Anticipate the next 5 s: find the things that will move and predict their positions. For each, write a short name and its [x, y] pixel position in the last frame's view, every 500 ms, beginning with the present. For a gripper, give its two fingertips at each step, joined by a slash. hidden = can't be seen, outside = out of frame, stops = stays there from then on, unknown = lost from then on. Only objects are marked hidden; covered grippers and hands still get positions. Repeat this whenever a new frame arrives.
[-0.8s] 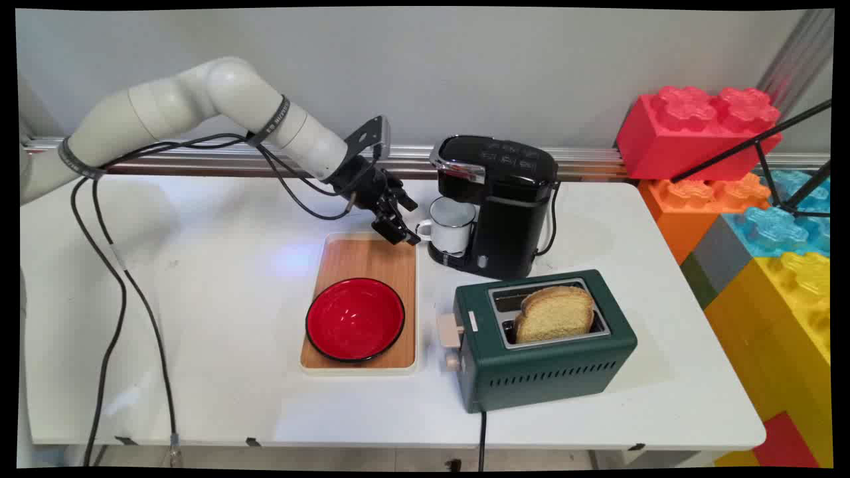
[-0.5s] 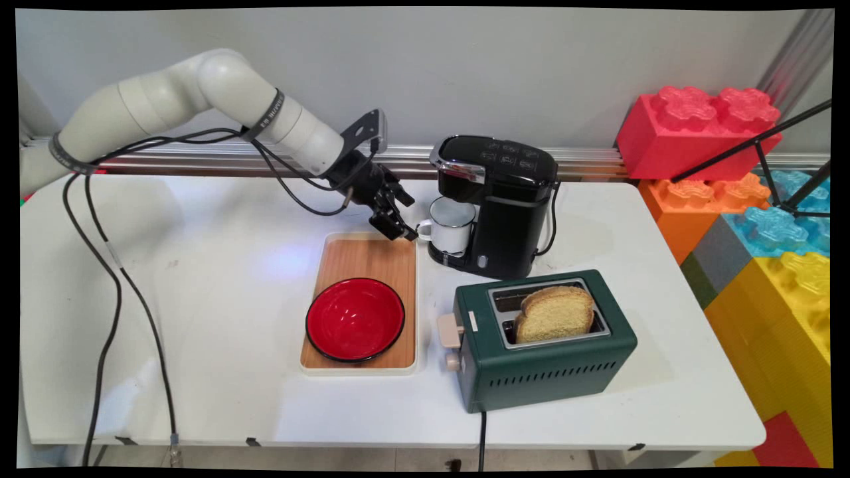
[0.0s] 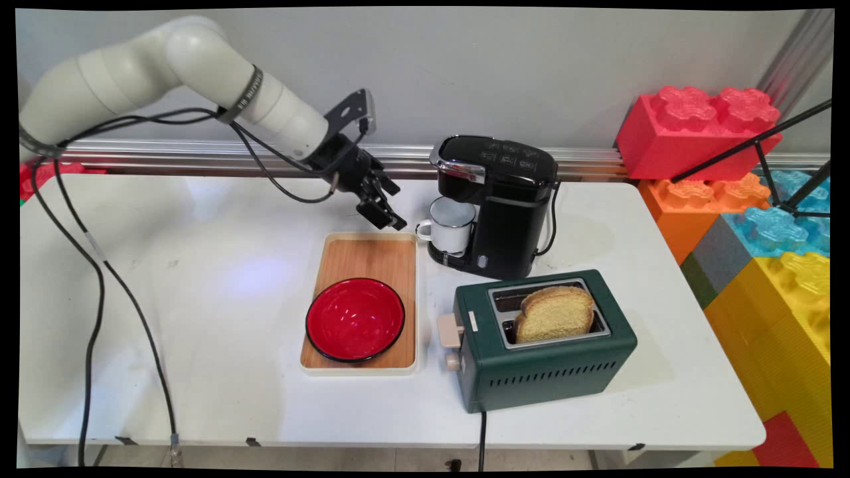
robot gripper: [402, 224]/[397, 190] [391, 228]/[385, 191] [392, 242]/[384, 201] [395, 263]/[386, 217] [398, 298]/[388, 245] [401, 325]/[393, 273] [407, 315]/[406, 296] [417, 314]/[419, 309] [430, 320]/[432, 314] [438, 323]/[441, 318] [442, 327]/[445, 322]

